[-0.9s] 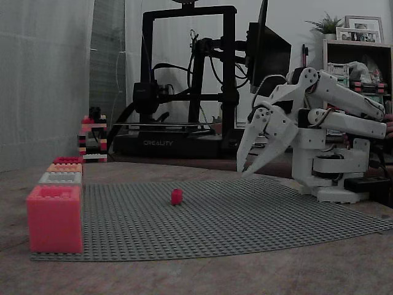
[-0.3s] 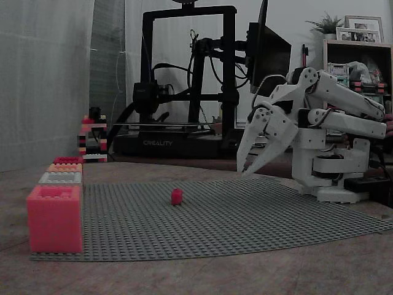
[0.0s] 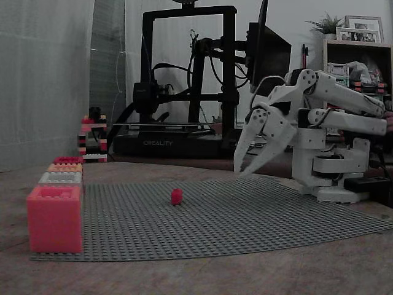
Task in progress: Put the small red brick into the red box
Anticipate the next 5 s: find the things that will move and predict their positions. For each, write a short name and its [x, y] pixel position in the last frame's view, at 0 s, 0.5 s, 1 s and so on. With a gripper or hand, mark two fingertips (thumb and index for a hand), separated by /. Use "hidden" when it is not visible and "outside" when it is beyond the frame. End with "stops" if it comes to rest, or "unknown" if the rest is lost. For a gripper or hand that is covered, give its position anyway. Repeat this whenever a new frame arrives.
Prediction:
small red brick: [177, 197] [177, 197] [177, 197] [177, 197] [168, 197] [163, 198] [164, 198] [164, 198] [164, 198] [161, 194] [107, 156]
human hand on the left: outside outside [335, 119]/[332, 123] [332, 121]/[329, 125] [329, 117]/[325, 121] [327, 113]/[323, 117] [327, 115]/[323, 119] [327, 118]/[323, 121] [327, 119]/[323, 123] [327, 115]/[323, 119] outside
human hand on the right: [386, 113]/[383, 118] [377, 99]/[374, 105] [370, 90]/[367, 96] [367, 88]/[364, 94] [365, 88]/[362, 93] [363, 88]/[359, 93] [361, 88]/[357, 93] [360, 88]/[356, 93] [359, 89]/[355, 94] [359, 89]/[354, 94] [356, 90]/[350, 95]
gripper: [239, 175]/[239, 175] [208, 175]/[201, 171] [191, 183]/[173, 177] [188, 192]/[169, 188] [184, 198]/[176, 196] [128, 157]/[128, 157] [165, 181]/[147, 178] [174, 193]/[155, 191] [173, 200]/[153, 199] [170, 201]/[163, 200] [94, 142]/[89, 138]

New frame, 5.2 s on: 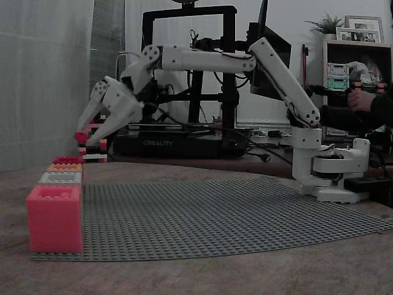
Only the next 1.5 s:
small red brick: [81, 137] [71, 152] hidden hidden
human hand on the right: [355, 90]/[348, 95] [353, 93]/[347, 98] [367, 89]/[361, 94] [383, 101]/[378, 106]
gripper: [83, 144]/[79, 139] [72, 156]/[69, 152] [80, 154]/[73, 145] [192, 154]/[192, 154]

